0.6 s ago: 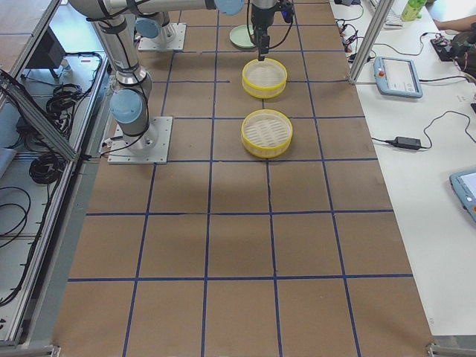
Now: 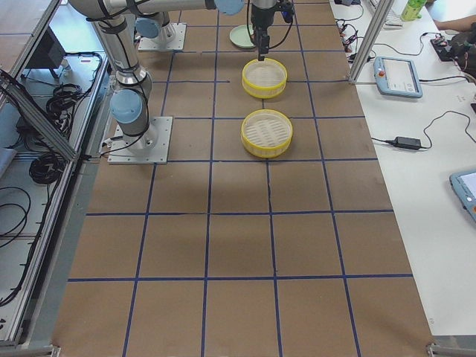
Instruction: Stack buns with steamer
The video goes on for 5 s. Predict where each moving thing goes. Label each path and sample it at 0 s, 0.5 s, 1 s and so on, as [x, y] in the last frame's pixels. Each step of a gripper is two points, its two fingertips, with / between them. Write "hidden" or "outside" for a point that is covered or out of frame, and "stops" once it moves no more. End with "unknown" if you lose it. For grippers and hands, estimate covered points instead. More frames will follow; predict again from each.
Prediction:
yellow steamer basket: [266, 133] [266, 133] [266, 133] [266, 133] [266, 133] [266, 133] [267, 133] [269, 133] [273, 130] [276, 119] [279, 93]
white bun: hidden hidden hidden [255, 31] [255, 31] [256, 30] [261, 25] [266, 29] [264, 51] [263, 64] hidden
right gripper: [261, 61]/[262, 58] [266, 90]/[267, 87] [271, 120]/[273, 116] [274, 145]/[276, 140] [271, 154]/[272, 149] [269, 159]/[270, 154] [270, 155]/[270, 152] [274, 154]/[274, 151] [277, 151]/[277, 148] [279, 137]/[279, 134] [278, 108]/[278, 105]
left gripper: outside outside outside [257, 23]/[258, 18] [255, 28]/[256, 24] [255, 30]/[255, 26] [259, 25]/[260, 22] [265, 29]/[265, 26] [264, 49]/[264, 45] [264, 60]/[264, 57] outside

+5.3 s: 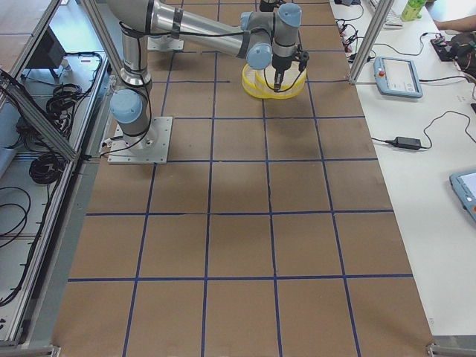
yellow steamer basket: [280, 78] [272, 72] [266, 67] stops
right gripper: [277, 91]/[277, 89] [268, 86]/[269, 83] [263, 82]/[263, 79] [263, 82]/[263, 79] [262, 83]/[263, 79] [261, 84]/[263, 79] [262, 84]/[263, 78] [264, 80]/[265, 75] [265, 73]/[266, 69] [262, 56]/[262, 53] [259, 54]/[260, 51]

